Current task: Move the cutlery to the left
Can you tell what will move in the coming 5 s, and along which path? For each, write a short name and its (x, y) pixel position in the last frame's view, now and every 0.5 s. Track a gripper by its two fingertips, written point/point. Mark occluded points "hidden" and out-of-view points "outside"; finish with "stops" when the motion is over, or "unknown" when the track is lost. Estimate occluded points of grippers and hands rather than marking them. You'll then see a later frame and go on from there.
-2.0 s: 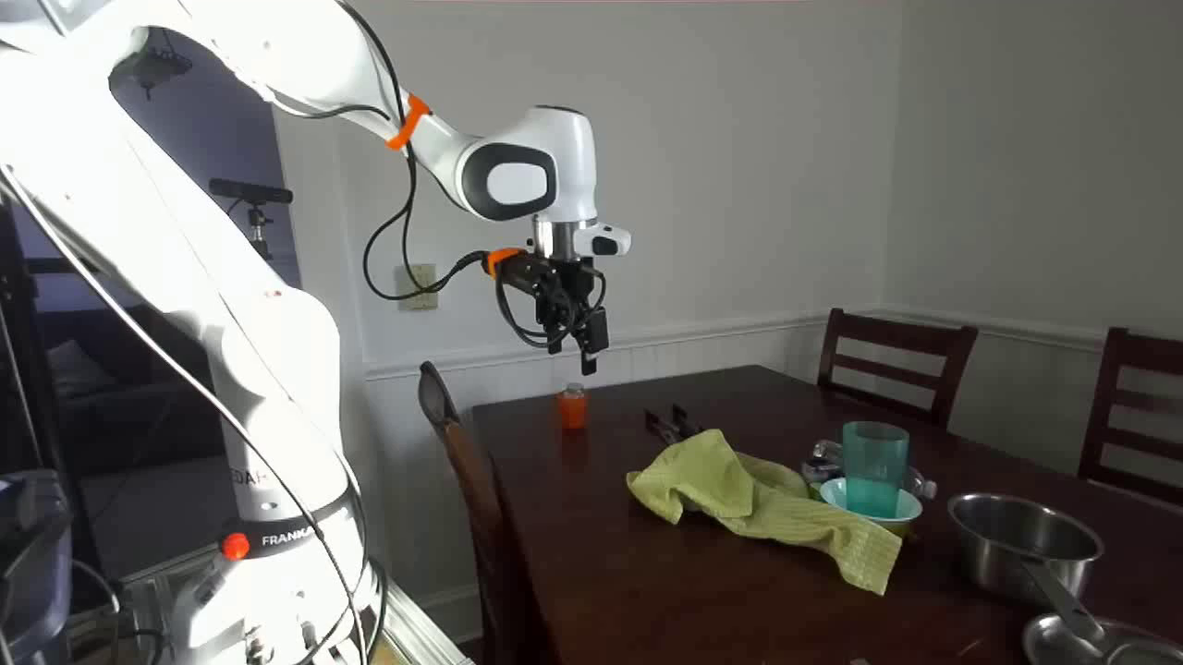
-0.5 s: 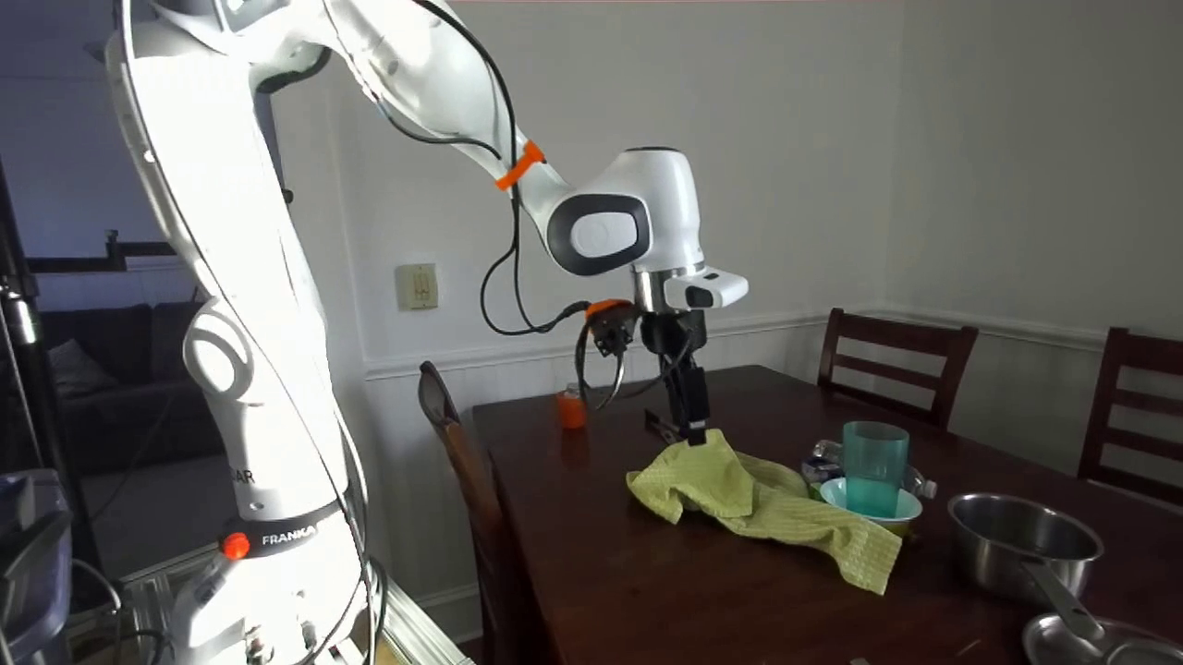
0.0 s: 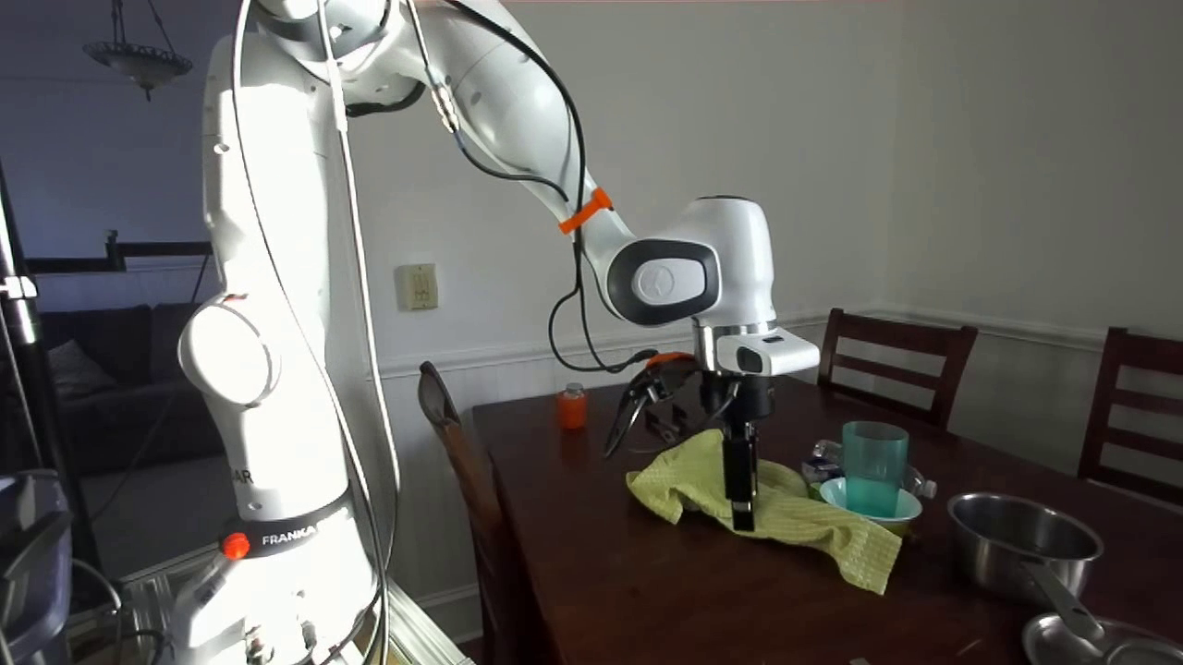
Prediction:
gripper: (746, 525)/(749, 491) (731, 600)/(758, 564) (739, 636)/(779, 601) outside outside outside outside outside outside outside outside

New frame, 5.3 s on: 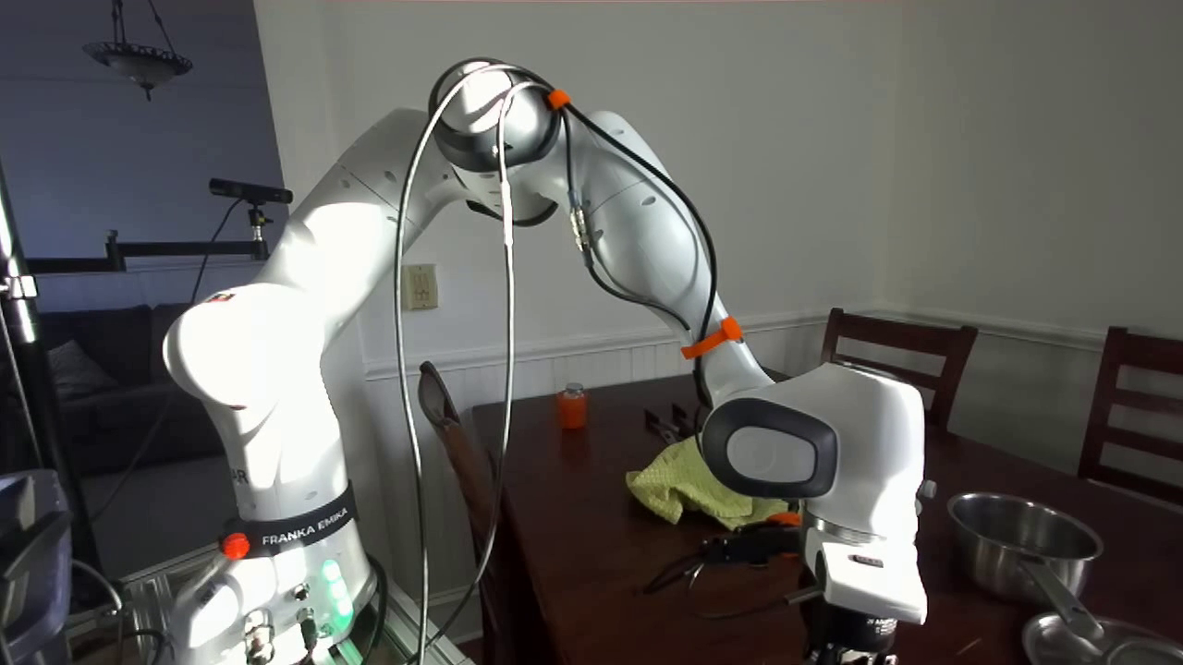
small metal spoon: hidden hidden (811, 627) (768, 573) (762, 568) (750, 570) (734, 578) (717, 587) (711, 595) stops
gripper: outside outside (807, 625)/(809, 622) (760, 577)/(760, 574) (757, 575)/(757, 572) (738, 571)/(738, 568) (723, 579)/(722, 576) (711, 588)/(710, 585) (706, 603)/(704, 600) (712, 613)/(704, 595) (737, 594)/(718, 555)

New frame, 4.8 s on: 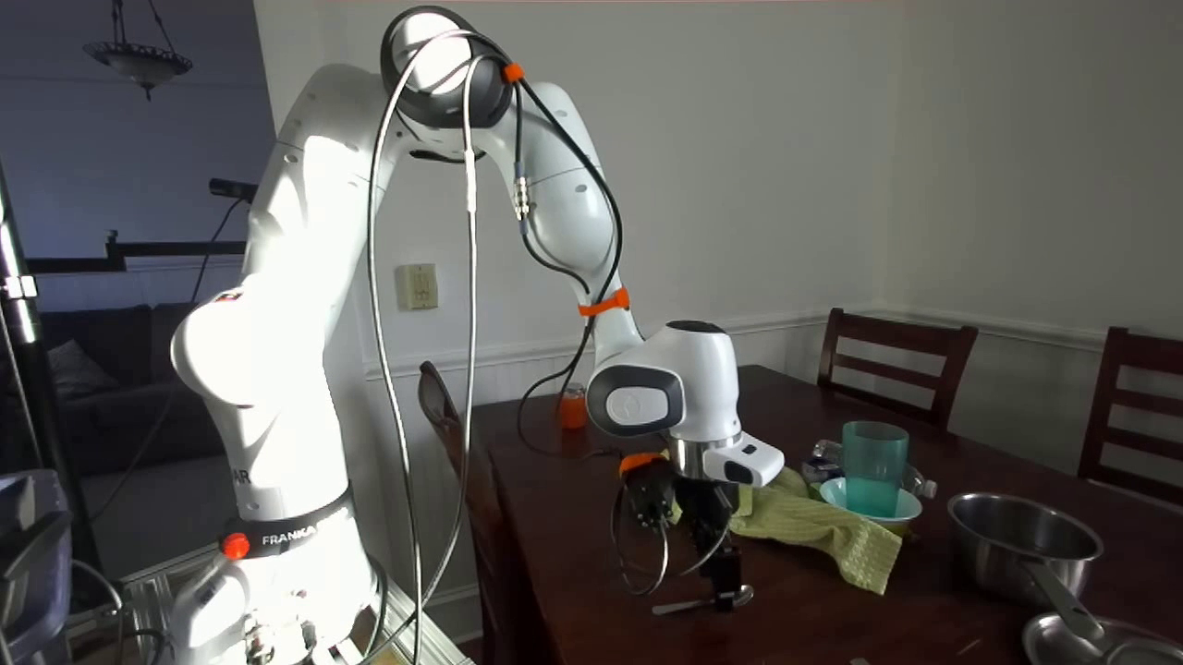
gripper: (724, 608)/(709, 577) (758, 580)/(742, 537) (789, 617)/(797, 567) (787, 615)/(795, 565) outside/(835, 619) outside outside outside outside outside (822, 642)/(824, 637)

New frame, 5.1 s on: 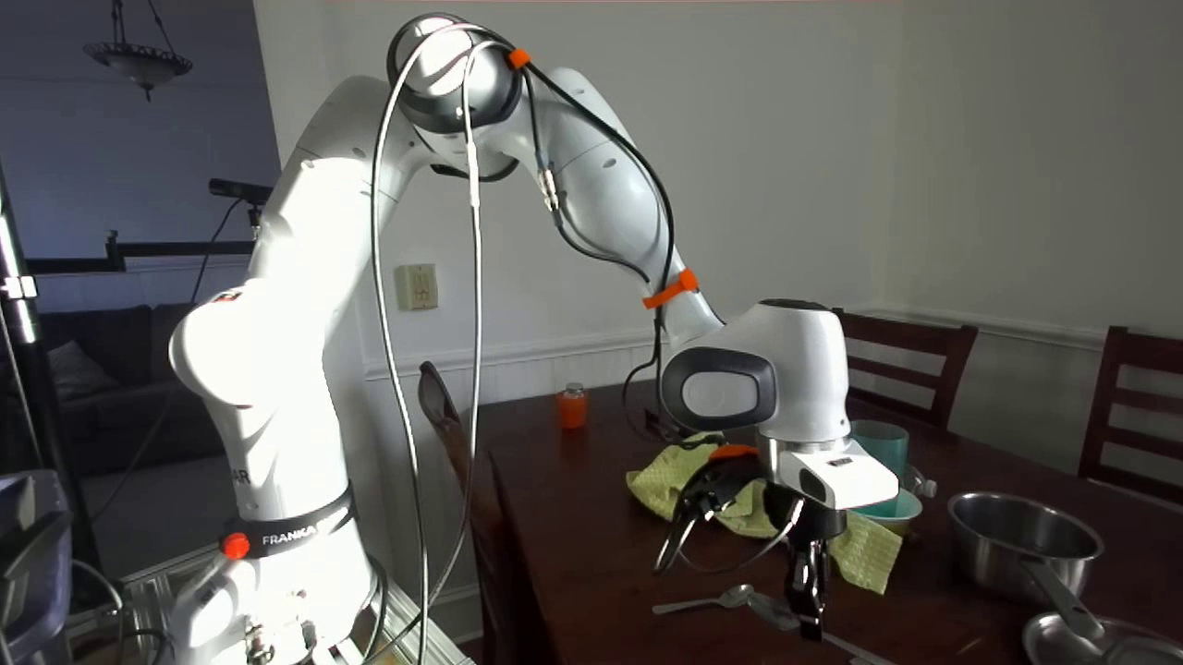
large metal spoon: (808, 630) (796, 628) (785, 626) (763, 619) (734, 620) (709, 628) (704, 635) stops
gripper: (814, 638)/(815, 633) (798, 635)/(798, 631) (783, 630)/(783, 625) (762, 623)/(760, 618) (733, 624)/(730, 620) (711, 634)/(708, 630) (709, 639)/(705, 635) (706, 644)/(703, 639) (722, 652)/(700, 622) (753, 631)/(718, 580) (804, 653)/(788, 594)

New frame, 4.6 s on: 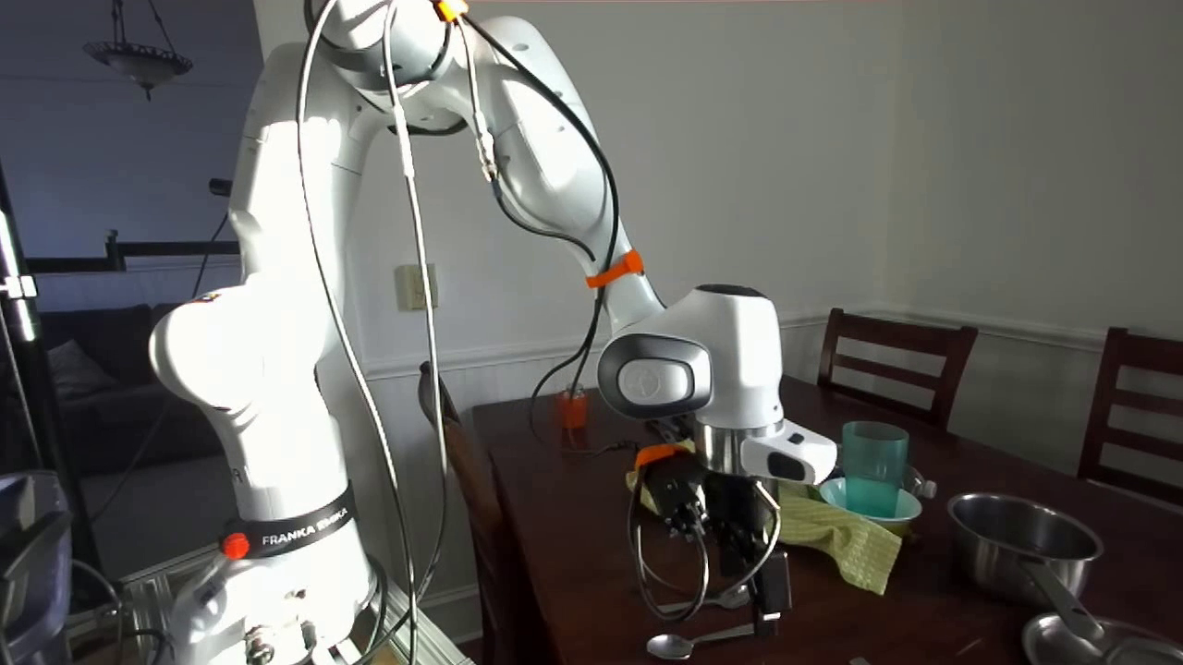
gripper: (764, 632)/(732, 579) (809, 661)/(799, 601) outside/(827, 627) outside/(831, 628) outside/(872, 645) outside outside outside outside (872, 663)/(872, 656) (832, 651)/(830, 642)

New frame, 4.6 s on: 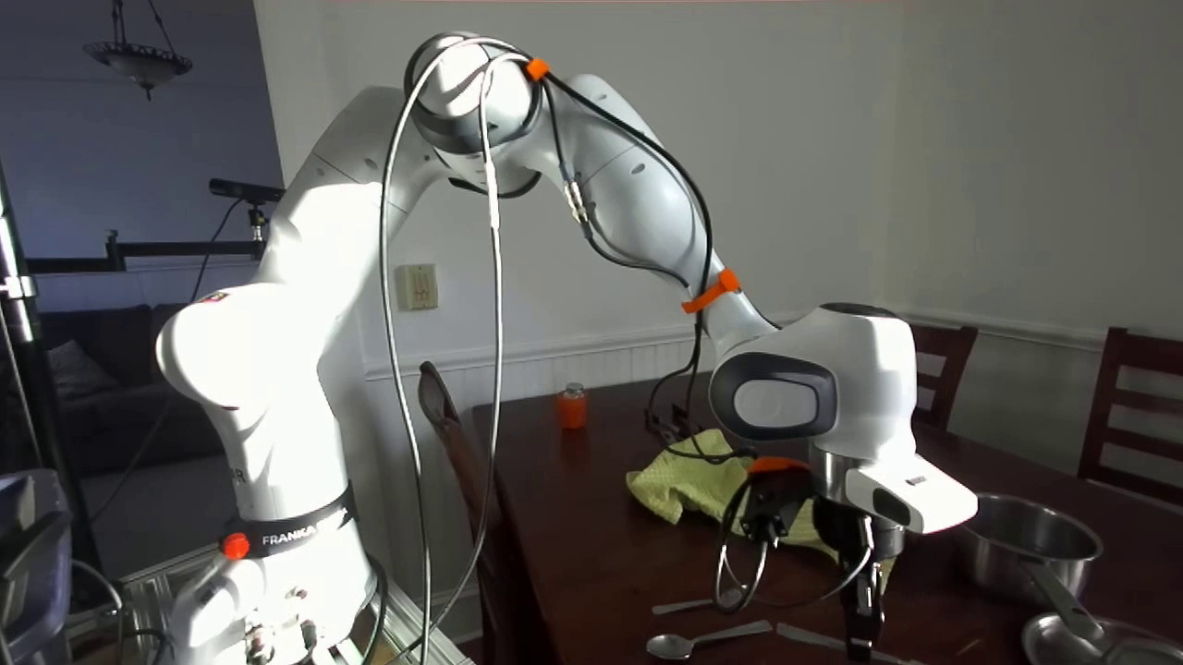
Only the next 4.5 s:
metal fork: (861, 652) (847, 650) (834, 648) (819, 647) (801, 655) (783, 663) (801, 663) stops
gripper: (860, 659)/(859, 650) (832, 650)/(830, 641) (823, 646)/(820, 638) (797, 652)/(792, 644) (756, 651)/(750, 643) outside outside outside (773, 637)/(736, 583) (772, 570)/(737, 525)

